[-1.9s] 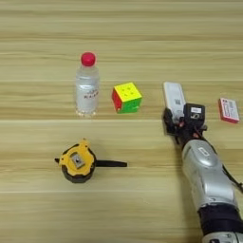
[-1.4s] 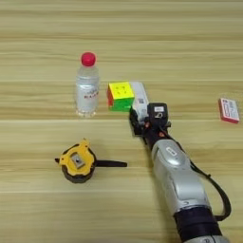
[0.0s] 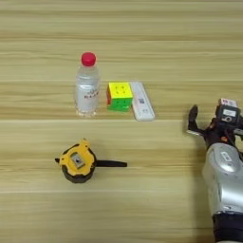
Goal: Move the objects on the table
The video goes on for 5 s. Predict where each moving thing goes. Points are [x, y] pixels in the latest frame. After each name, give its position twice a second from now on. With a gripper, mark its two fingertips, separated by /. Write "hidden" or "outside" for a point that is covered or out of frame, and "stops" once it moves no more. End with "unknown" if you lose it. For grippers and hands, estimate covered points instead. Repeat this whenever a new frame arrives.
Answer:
small red and white box: [229, 110] [229, 110] [229, 110] [229, 110] [229, 110] [224, 109] [200, 105] [176, 101] [165, 100] stops
black robot gripper: [196, 105]/[241, 109] [202, 108]/[241, 112] [209, 111]/[241, 115] [213, 109]/[241, 112] [217, 109]/[241, 110] [216, 110]/[234, 110] [193, 108]/[211, 107] [170, 106]/[187, 104] [158, 105]/[179, 103] [158, 109]/[192, 106] [130, 118]/[168, 110]

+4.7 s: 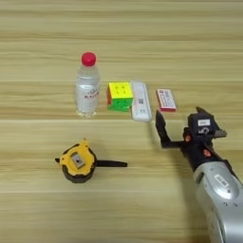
yellow and black tape measure: [78, 163] [78, 163] [78, 163] [78, 163] [78, 162] [84, 158] [90, 154] [96, 150] [140, 134] [175, 130] [183, 133]
black robot gripper: [158, 110]/[197, 107] [112, 123]/[148, 112] [76, 139]/[111, 119] [66, 152]/[99, 130] [55, 166]/[87, 141] [62, 160]/[94, 138] [69, 155]/[101, 135] [76, 150]/[108, 133] [121, 130]/[155, 119] [155, 124]/[190, 118] [164, 125]/[199, 121]

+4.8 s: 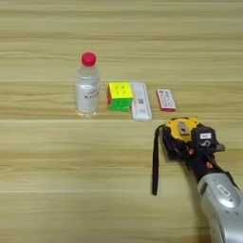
black robot gripper: [164, 127]/[198, 122] [164, 123]/[200, 119] [164, 119]/[201, 116] [141, 113]/[177, 106] [112, 106]/[147, 94] [83, 102]/[115, 84] [77, 92]/[108, 73] [76, 89]/[106, 71] [75, 89]/[105, 72] [74, 89]/[103, 73] [73, 89]/[101, 74]

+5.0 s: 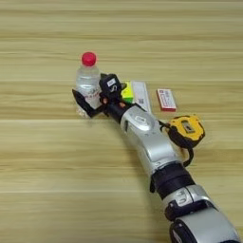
clear water bottle with red cap: [87, 86] [88, 86] [87, 99] [82, 120] [80, 127] [79, 129] stops
black robot gripper: [73, 89]/[101, 74] [74, 87]/[100, 76] [73, 100]/[100, 89] [68, 121]/[97, 109] [64, 129]/[95, 114] [61, 134]/[93, 113] [60, 134]/[91, 109] [65, 136]/[96, 112] [73, 143]/[104, 118] [91, 146]/[123, 123] [109, 141]/[142, 122]

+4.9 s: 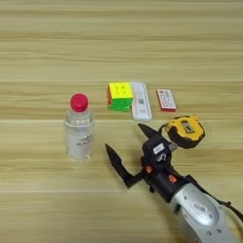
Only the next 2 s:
black robot gripper: [106, 144]/[138, 124] [125, 132]/[159, 117] [131, 112]/[166, 101] [137, 93]/[173, 85] [140, 81]/[178, 76]

